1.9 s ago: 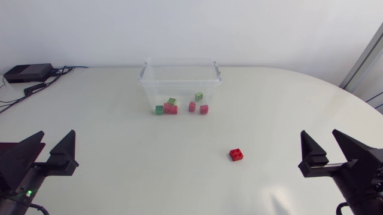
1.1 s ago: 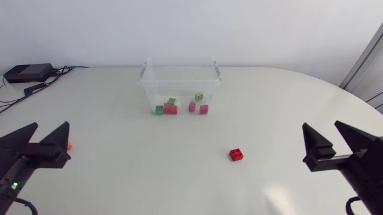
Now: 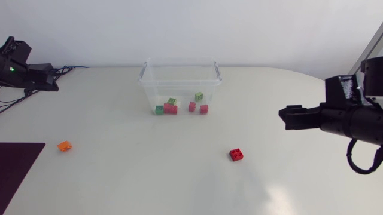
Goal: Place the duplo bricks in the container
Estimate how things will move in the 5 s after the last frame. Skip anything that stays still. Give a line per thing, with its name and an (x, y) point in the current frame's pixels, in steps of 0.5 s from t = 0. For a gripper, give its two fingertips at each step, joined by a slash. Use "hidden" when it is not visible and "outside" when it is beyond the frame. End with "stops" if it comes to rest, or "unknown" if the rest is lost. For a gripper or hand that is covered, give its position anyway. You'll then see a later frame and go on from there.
orange duplo brick: (65, 146) (65, 146) (65, 146) (65, 146) (65, 146) (64, 146) (62, 146) (61, 147) (75, 147) stops
robot's left gripper: (39, 90)/(63, 93) (55, 113)/(70, 124) (57, 133)/(78, 131) (52, 145)/(75, 140) (55, 149)/(77, 143) (57, 152)/(75, 146) (57, 150)/(71, 146) (57, 148)/(69, 144) (73, 145)/(84, 142) (67, 139)/(86, 137) (68, 141)/(84, 146)
robot's right gripper: (275, 116)/(304, 115) (252, 138)/(276, 128) (252, 137)/(275, 126) (259, 135)/(281, 125) (260, 135)/(283, 125) (262, 134)/(284, 125) (263, 135)/(286, 126) stops

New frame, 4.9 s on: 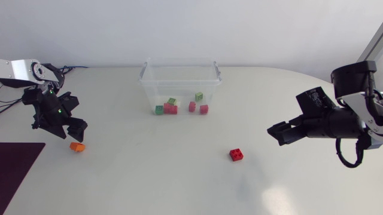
orange duplo brick: (77, 147) (77, 147) (80, 144) (89, 123) (108, 81) (129, 61) (149, 65) (170, 93) (178, 95) stops
red duplo brick: (236, 155) (236, 155) (236, 155) (236, 155) (236, 155) (237, 155) (238, 146) (235, 103) (223, 67) (203, 81) (183, 96)
robot's left gripper: (67, 139)/(84, 143) (73, 143)/(87, 148) (77, 150)/(84, 153) (85, 126)/(92, 129) (106, 77)/(113, 79) (129, 68)/(136, 69) (149, 61)/(155, 62) (157, 73)/(170, 77) (140, 67)/(158, 73) (110, 70)/(130, 78) (81, 76)/(106, 85)
robot's right gripper: (265, 134)/(288, 126) (265, 134)/(288, 126) (253, 146)/(273, 135) (235, 153)/(255, 144) (226, 157)/(245, 150) (228, 159)/(240, 154) (234, 152)/(242, 149) (230, 104)/(239, 102) (216, 61)/(224, 60) (194, 61)/(203, 59) (190, 66)/(210, 59)

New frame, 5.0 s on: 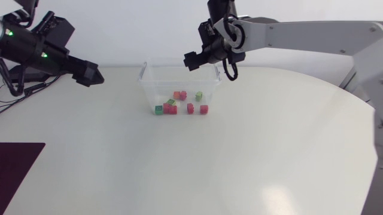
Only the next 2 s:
robot's left gripper: (81, 76)/(106, 85) (56, 81)/(87, 92) (37, 99)/(72, 109) (32, 114)/(69, 123) (37, 125)/(73, 130)
robot's right gripper: (190, 66)/(210, 59) (236, 64)/(263, 55) (282, 77)/(316, 69) (307, 100)/(347, 93) (307, 119)/(346, 114)

